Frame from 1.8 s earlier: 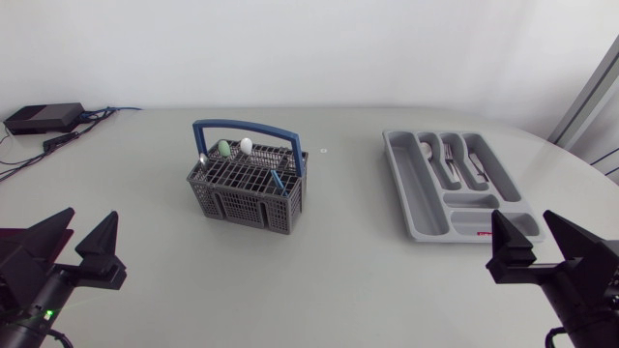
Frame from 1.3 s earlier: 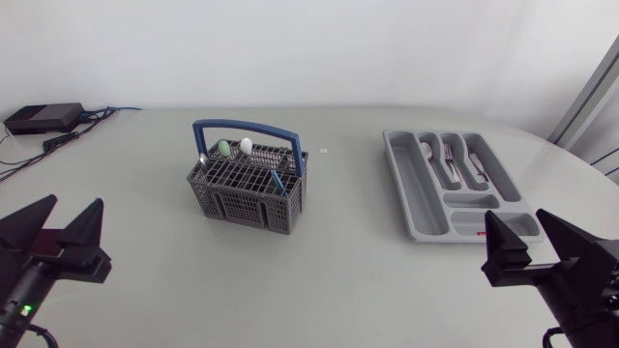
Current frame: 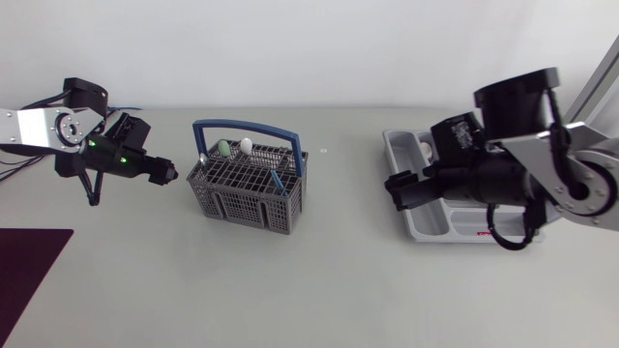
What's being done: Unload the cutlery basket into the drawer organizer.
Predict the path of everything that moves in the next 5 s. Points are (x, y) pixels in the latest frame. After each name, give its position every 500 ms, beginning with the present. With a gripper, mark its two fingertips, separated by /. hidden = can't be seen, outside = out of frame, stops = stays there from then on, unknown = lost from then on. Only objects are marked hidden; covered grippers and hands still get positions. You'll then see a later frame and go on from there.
gray cutlery basket with blue handle: (249, 181) (258, 181) (274, 181) stops
blue chopstick: (281, 191) (293, 191) (312, 190) (313, 190) (313, 190) (313, 190) (313, 190) (312, 188) (311, 178) (324, 155) (377, 142)
blue chopstick: (284, 190) (296, 190) (315, 190) (316, 190) (316, 190) (316, 190) (316, 190) (316, 188) (314, 178) (328, 155) (382, 143)
metal spoon: (208, 178) (218, 179) (235, 181) stops
robot's left gripper: (157, 174)/(185, 183) (184, 178)/(209, 190) (201, 179)/(225, 194) (177, 173)/(202, 198) (209, 178)/(227, 216) (234, 185)/(245, 230) (239, 185)/(249, 230) (243, 183)/(252, 229) (250, 185)/(258, 232) (249, 185)/(257, 235) (236, 182)/(247, 232)
robot's right gripper: (384, 188)/(425, 174) (358, 199)/(394, 183) (353, 203)/(384, 175) (327, 214)/(345, 177) (324, 197)/(336, 165) (313, 187)/(319, 167) (309, 184)/(311, 177) (308, 179)/(308, 178) (305, 168)/(305, 168) (303, 138)/(303, 138) (390, 122)/(390, 122)

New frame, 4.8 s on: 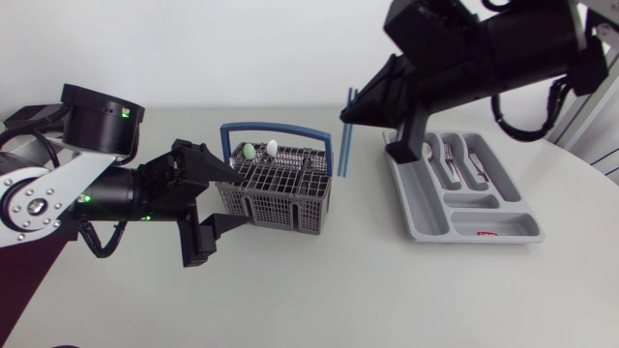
gray cutlery basket with blue handle: (276, 183) (276, 183) (276, 183) (276, 183) (276, 183) (276, 183) (278, 183) (287, 183) (292, 184) stops
blue chopstick: (344, 131) (426, 159) (425, 179) (418, 191) (417, 202) stops
blue chopstick: (350, 132) (429, 159) (428, 179) (421, 188) stops
metal spoon: (236, 182) (236, 182) (236, 182) (236, 182) (236, 182) (236, 182) (238, 183) (248, 188) (253, 191) stops
robot's left gripper: (245, 187)/(254, 237) (225, 179)/(238, 228) (220, 184)/(234, 233) (216, 183)/(230, 231) (188, 161)/(211, 202) (195, 168)/(217, 202) (201, 162)/(224, 189) (218, 167)/(239, 197) (214, 169)/(236, 201) (201, 173)/(223, 209) (204, 192)/(222, 232)
robot's right gripper: (341, 121)/(341, 120) (424, 143)/(424, 143) (419, 169)/(419, 169) (409, 163)/(417, 162) (383, 141)/(407, 130) (333, 175)/(358, 153) (336, 197)/(360, 176) (343, 191)/(368, 172) (355, 166)/(384, 145) (298, 185)/(331, 157) (246, 186)/(286, 159)

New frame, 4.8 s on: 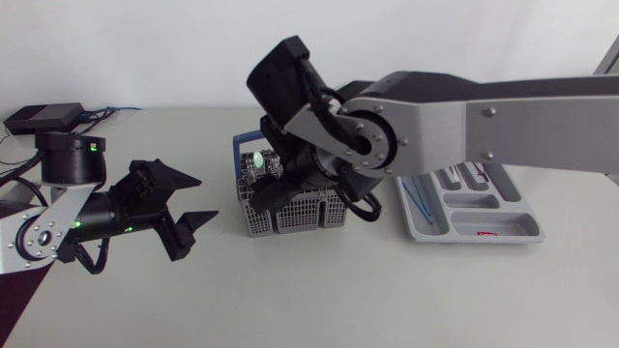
metal spoon: (253, 191) hidden hidden hidden hidden hidden hidden hidden hidden (256, 143) (276, 168)
robot's left gripper: (203, 189)/(223, 227) (206, 194)/(223, 234) (206, 197)/(222, 237) (206, 196)/(223, 236) (206, 196)/(223, 237) (207, 196)/(223, 237) (207, 196)/(223, 237) (207, 198)/(223, 238) (205, 190)/(220, 230) (200, 179)/(212, 218) (201, 176)/(211, 217)
robot's right gripper: (273, 191)/(309, 165) (250, 192)/(284, 169) (254, 181)/(271, 169) (258, 182)/(267, 175) (255, 178)/(260, 174) (253, 173)/(254, 172) (252, 158)/(253, 158) (251, 147)/(252, 147) (243, 111)/(243, 110) (256, 113)/(256, 113) (280, 135)/(280, 134)

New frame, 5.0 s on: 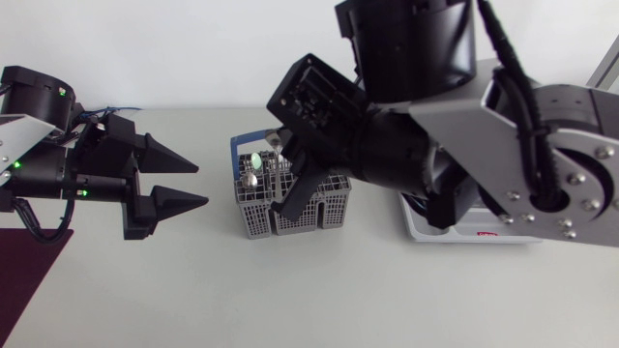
metal spoon: (276, 168) (275, 189) (271, 203) (265, 213) (259, 222) (259, 223) (258, 231) (251, 267) (245, 304) (246, 295) (248, 286)
robot's left gripper: (201, 176)/(211, 217) (216, 173)/(220, 221) (235, 186)/(234, 228) (245, 175)/(246, 207) (255, 185)/(258, 211) (256, 186)/(258, 201) (254, 184)/(256, 194) (243, 205)/(246, 220) (251, 271)/(253, 304) (249, 287)/(253, 315) (258, 295)/(260, 304)
robot's right gripper: (280, 135)/(280, 134) (283, 153)/(283, 153) (264, 175)/(264, 174) (260, 178)/(260, 177) (258, 181)/(258, 180) (259, 179)/(260, 178) (253, 184)/(267, 162) (261, 195)/(277, 168) (272, 201)/(288, 173) (279, 205)/(296, 177) (284, 208)/(301, 180)

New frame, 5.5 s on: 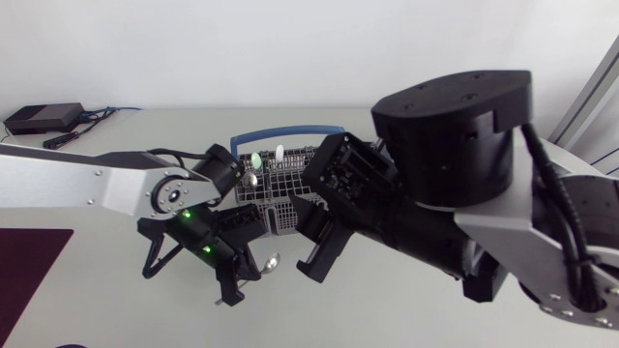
metal spoon: (250, 277) (253, 222) (256, 166) (259, 155) (261, 144) (263, 132) (263, 132) (263, 132) (264, 132) (278, 132) (346, 137)
robot's left gripper: (256, 285)/(257, 291) (254, 215)/(255, 219) (266, 166)/(267, 169) (269, 128)/(270, 129) (275, 126)/(276, 126) (275, 127)/(276, 127) (275, 127)/(276, 127) (276, 127)/(277, 128) (275, 126)/(277, 126) (264, 120)/(269, 122) (235, 146)/(245, 155)
robot's right gripper: (290, 198)/(309, 170) (313, 200)/(335, 176) (280, 191)/(301, 177) (256, 169)/(277, 161) (253, 163)/(264, 160) (257, 161)/(258, 161) (255, 152)/(268, 150) (249, 144)/(261, 143) (253, 146)/(254, 146) (262, 149)/(262, 149) (338, 143)/(338, 143)

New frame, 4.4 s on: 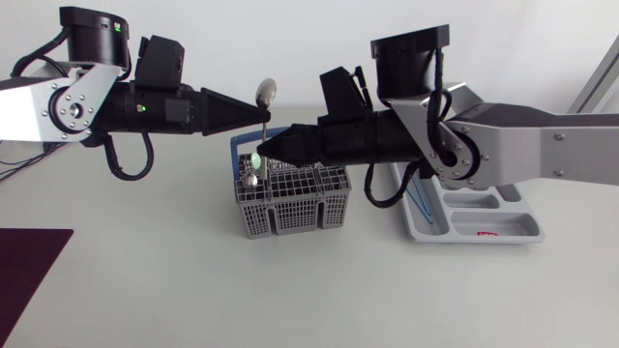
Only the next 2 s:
metal spoon: (265, 131) (332, 136) (403, 155) (464, 187) (486, 201)
robot's left gripper: (268, 123)/(273, 124) (241, 139)/(248, 142) (225, 163)/(239, 187) (229, 178)/(241, 207) (232, 184)/(244, 216)
robot's right gripper: (257, 149)/(257, 149) (315, 137)/(315, 137) (401, 174)/(401, 174) (459, 197)/(459, 197) (495, 220)/(495, 220)

